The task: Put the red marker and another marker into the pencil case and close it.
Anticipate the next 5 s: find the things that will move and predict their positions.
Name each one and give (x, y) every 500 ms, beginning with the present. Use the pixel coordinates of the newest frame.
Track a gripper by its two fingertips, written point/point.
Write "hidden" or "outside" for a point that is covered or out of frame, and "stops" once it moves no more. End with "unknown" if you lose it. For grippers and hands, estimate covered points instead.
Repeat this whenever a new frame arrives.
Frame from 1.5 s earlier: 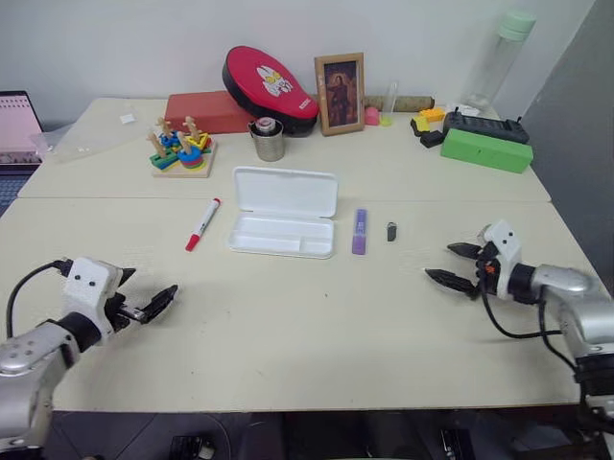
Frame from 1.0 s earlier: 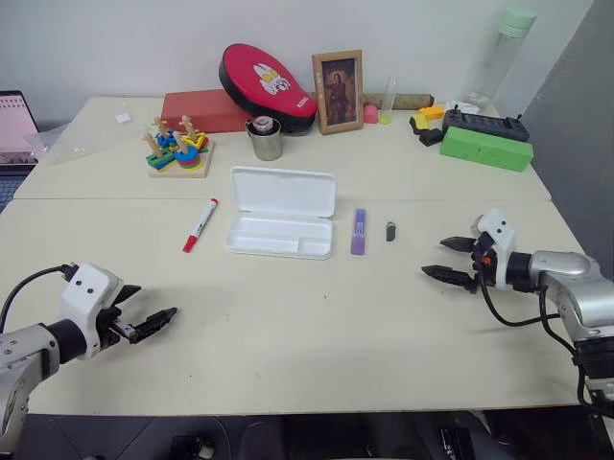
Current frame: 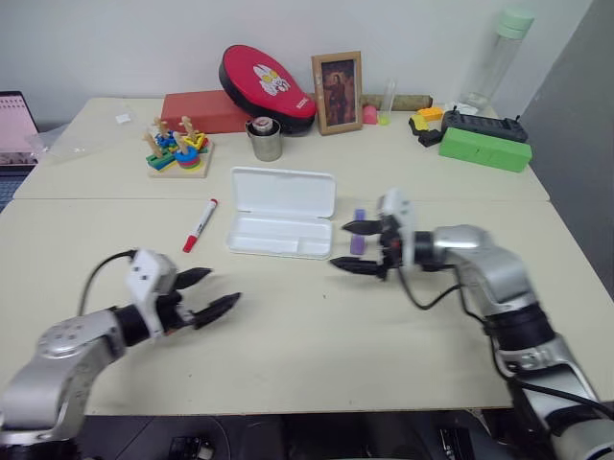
white pencil case: (283, 213) (284, 215) (285, 217) (283, 232) (273, 271) stops
red and white marker: (201, 225) (201, 225) (201, 225) (201, 225) (201, 225) (201, 225) (201, 225) (206, 183) (214, 113) (299, 234) (284, 271)
left gripper: (212, 270)/(241, 293) (234, 259)/(263, 284) (255, 248)/(285, 275) (260, 256)/(290, 282) (231, 257)/(263, 280) (137, 207)/(179, 211) (177, 228)/(208, 237) (191, 199)/(212, 207) (198, 140)/(213, 149) (272, 238)/(278, 250) (268, 262)/(269, 279)
right gripper: (341, 227)/(329, 261) (321, 240)/(314, 264) (302, 253)/(299, 266) (299, 274)/(297, 281) (299, 295)/(298, 312) (304, 217)/(296, 265) (307, 140)/(285, 186) (311, 125)/(288, 175) (319, 132)/(301, 182) (358, 150)/(341, 198) (362, 177)/(346, 223)

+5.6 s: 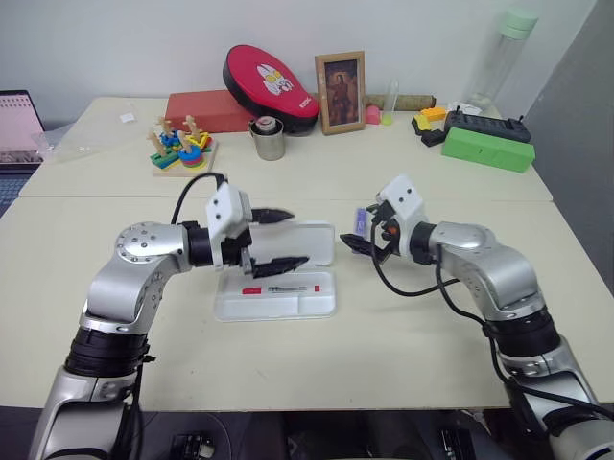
purple highlighter: (359, 232) (359, 232) (358, 230) (350, 211) (314, 187) (271, 280) (255, 299) (255, 307) stops
left gripper: (295, 216)/(309, 259) (292, 163)/(321, 198) (283, 150)/(314, 183) (273, 161)/(303, 195) (235, 214)/(257, 257) (194, 265)/(217, 306) (191, 263)/(216, 303) (192, 257)/(218, 298) (248, 217)/(276, 257) (296, 183)/(325, 221) (307, 175)/(335, 211)
right gripper: (366, 209)/(340, 237) (364, 228)/(340, 241) (363, 235)/(344, 241) (362, 221)/(350, 229) (335, 194)/(322, 209) (288, 272)/(286, 292) (268, 289)/(266, 307) (268, 289)/(265, 315) (337, 249)/(321, 264) (394, 219)/(368, 225) (397, 227)/(379, 233)

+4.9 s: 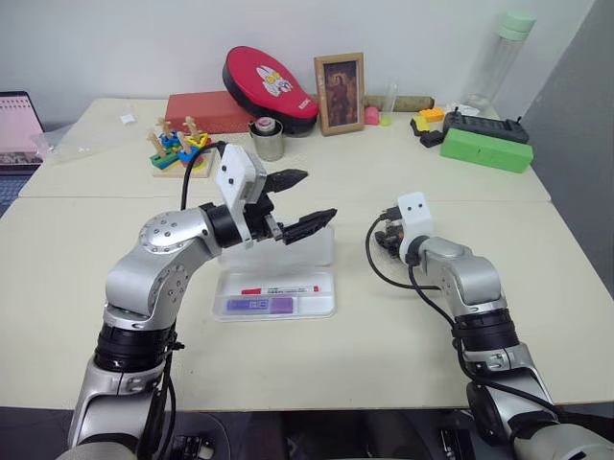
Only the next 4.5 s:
white pencil case: (273, 272) (273, 272) (270, 272) (268, 271) (266, 269) (266, 269) (267, 272) (273, 295) stops
small dark gray eraser: (390, 231) (394, 226) (317, 283) (312, 298) (315, 299) (315, 299) (315, 299) hidden hidden hidden
left gripper: (308, 173)/(337, 210) (303, 179)/(330, 215) (270, 242)/(283, 287) (273, 239)/(288, 285) (276, 236)/(293, 283) (178, 217)/(220, 246) (155, 217)/(202, 243) (195, 251)/(230, 288) (174, 237)/(212, 263) (141, 217)/(185, 230)
right gripper: (396, 228)/(377, 234) (399, 222)/(387, 228) (314, 278)/(311, 288) (309, 278)/(302, 303) (312, 260)/(301, 301) (283, 172)/(270, 189) (268, 207)/(260, 216) (277, 267)/(273, 274) (322, 242)/(313, 256) (366, 206)/(352, 227)

